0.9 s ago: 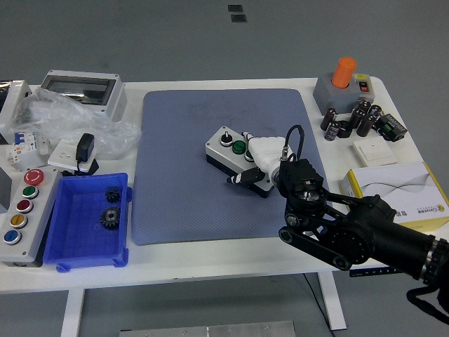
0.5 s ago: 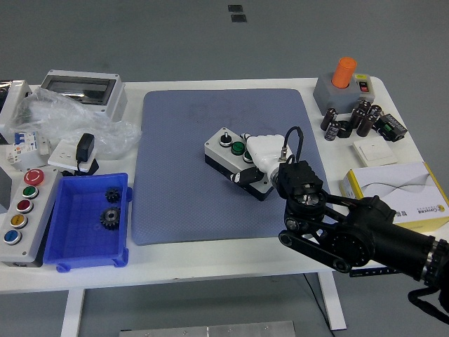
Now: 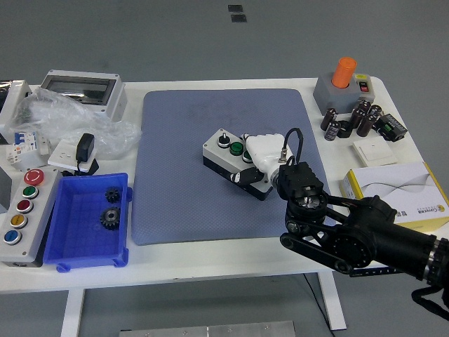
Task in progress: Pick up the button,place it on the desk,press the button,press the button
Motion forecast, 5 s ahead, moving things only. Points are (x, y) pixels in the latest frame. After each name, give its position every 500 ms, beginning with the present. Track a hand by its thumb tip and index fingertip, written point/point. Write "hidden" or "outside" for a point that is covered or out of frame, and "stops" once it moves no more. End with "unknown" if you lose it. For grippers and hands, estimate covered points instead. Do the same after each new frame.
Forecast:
grey button box with four controls: (238, 164) (222, 160) (214, 160) (214, 164) (215, 166) (220, 170) (224, 174) (222, 178) stops
right robot hand: (232, 178)/(241, 137) (217, 175)/(220, 132) (211, 177)/(207, 132) (210, 182)/(204, 138) (210, 183)/(204, 140) (215, 186)/(209, 145) (219, 189)/(212, 150) (218, 185)/(206, 144) (223, 179)/(203, 128) (210, 183)/(196, 126) (198, 190)/(185, 135)

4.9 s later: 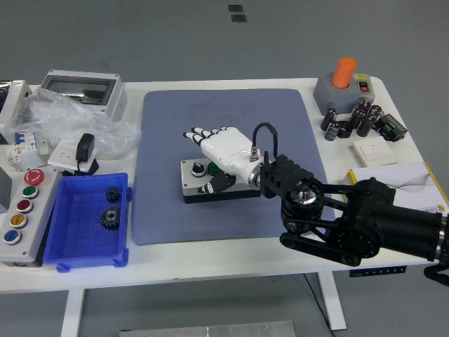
right robot hand: (199, 190)/(184, 135) (194, 190)/(189, 133) (198, 185)/(196, 129) (249, 146)/(262, 87) (270, 160)/(266, 119) (267, 172)/(256, 145) (262, 181)/(248, 162) (262, 187)/(248, 164) (262, 173)/(246, 152) (331, 103)/(331, 55) outside

